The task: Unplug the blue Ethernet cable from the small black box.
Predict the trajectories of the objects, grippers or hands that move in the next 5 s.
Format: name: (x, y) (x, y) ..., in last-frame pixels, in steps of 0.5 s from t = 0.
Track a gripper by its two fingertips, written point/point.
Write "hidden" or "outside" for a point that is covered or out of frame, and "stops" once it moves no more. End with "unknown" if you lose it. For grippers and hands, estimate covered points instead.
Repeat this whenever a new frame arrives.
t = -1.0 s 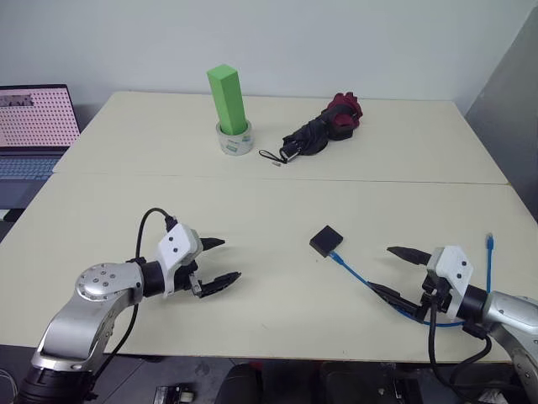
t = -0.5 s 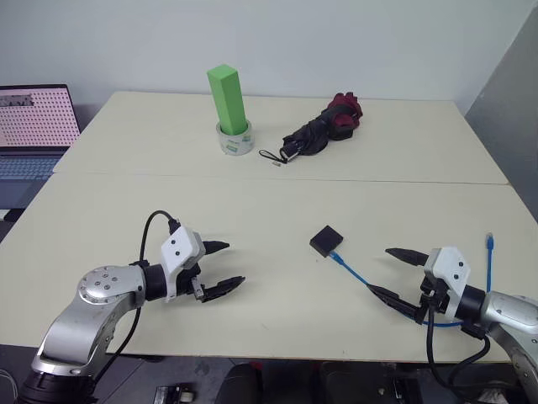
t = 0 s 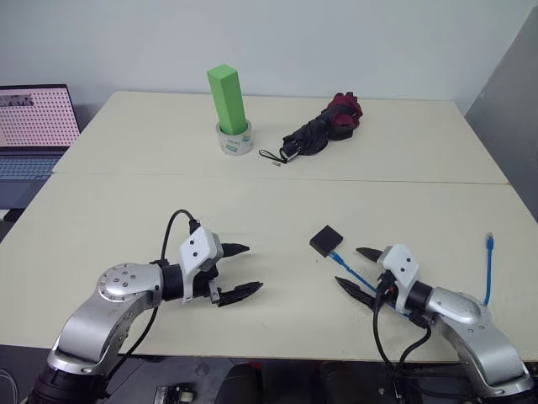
small black box: (326, 241) (326, 241) (319, 235) (291, 242) (282, 245) (283, 247) (285, 250) (286, 252) (286, 255) (288, 258) (277, 258)
blue Ethernet cable: (423, 289) (423, 289) (420, 283) (411, 269) (406, 266) (406, 266) (407, 267) (408, 269) (409, 273) (409, 275) (416, 275)
left gripper: (250, 248)/(263, 284) (258, 243)/(272, 279) (262, 244)/(277, 274) (280, 233)/(285, 255) (284, 233)/(285, 245) (286, 236)/(286, 246) (288, 239)/(288, 249) (289, 241)/(289, 251) (289, 244)/(288, 254) (292, 247)/(291, 257) (282, 248)/(281, 258)
right gripper: (356, 249)/(335, 276) (338, 252)/(327, 265) (332, 247)/(329, 252) (312, 243)/(311, 250) (302, 242)/(302, 250) (302, 244)/(301, 257) (304, 244)/(300, 268) (302, 249)/(298, 271) (301, 258)/(299, 265) (303, 262)/(302, 268) (316, 261)/(315, 267)

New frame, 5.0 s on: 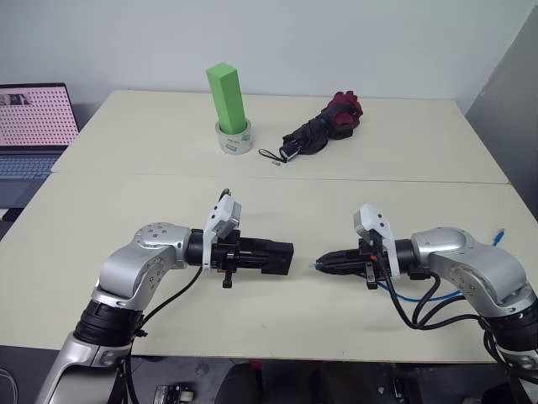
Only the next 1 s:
small black box: (277, 258) (250, 230) (222, 202)
blue Ethernet cable: (416, 275) (426, 266) (436, 258)
left gripper: (282, 248)/(281, 258) (255, 218)/(256, 230) (227, 189)/(232, 202)
right gripper: (316, 261)/(315, 267) (320, 233)/(315, 249) (324, 206)/(315, 231)

